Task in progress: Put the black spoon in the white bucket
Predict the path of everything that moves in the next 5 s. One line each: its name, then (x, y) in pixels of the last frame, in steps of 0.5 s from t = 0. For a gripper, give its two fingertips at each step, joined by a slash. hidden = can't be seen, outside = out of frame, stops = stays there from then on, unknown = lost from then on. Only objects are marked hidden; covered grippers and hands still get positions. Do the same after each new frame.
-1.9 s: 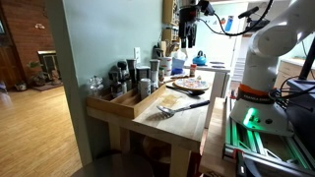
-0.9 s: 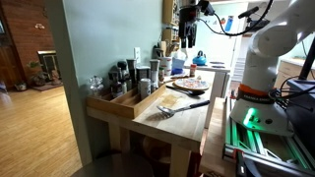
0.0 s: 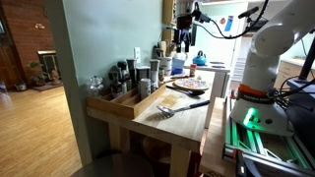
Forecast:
gripper: (186, 53)/(179, 53) (186, 55)/(178, 56) (198, 65)/(191, 66) (203, 68)/(194, 68) (204, 77)/(196, 76) (204, 79)/(197, 79) (207, 86)/(197, 84) (206, 89)/(196, 85) (207, 92)/(197, 89) (202, 94)/(198, 93) (199, 92)/(198, 92)

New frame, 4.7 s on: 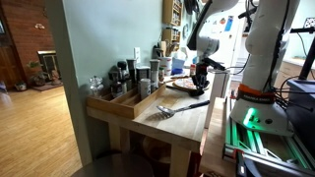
black spoon: (187, 91) (188, 87) (195, 71) (195, 40) (188, 33) (191, 28) (188, 28) (184, 29) (178, 37) (178, 41) (176, 42)
gripper: (201, 94)/(199, 93) (200, 90)/(200, 89) (213, 70)/(212, 70) (211, 35)/(211, 36) (202, 28)/(202, 29) (204, 22)/(204, 22) (201, 17)/(201, 18) (191, 17)/(191, 18) (185, 24)/(185, 24) (184, 27)/(185, 27) (182, 26)/(183, 27)

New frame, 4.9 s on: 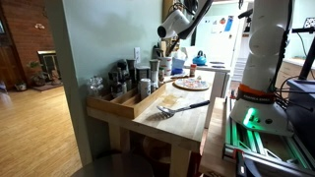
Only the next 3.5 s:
black spoon: (177, 42) (174, 46) (174, 49) stops
gripper: (183, 27)/(183, 27) (179, 29)/(180, 29) (177, 35)/(178, 36) (173, 28)/(179, 33) (175, 24)/(182, 30) (182, 23)/(189, 29) (184, 30)/(189, 35) (181, 36)/(184, 40)

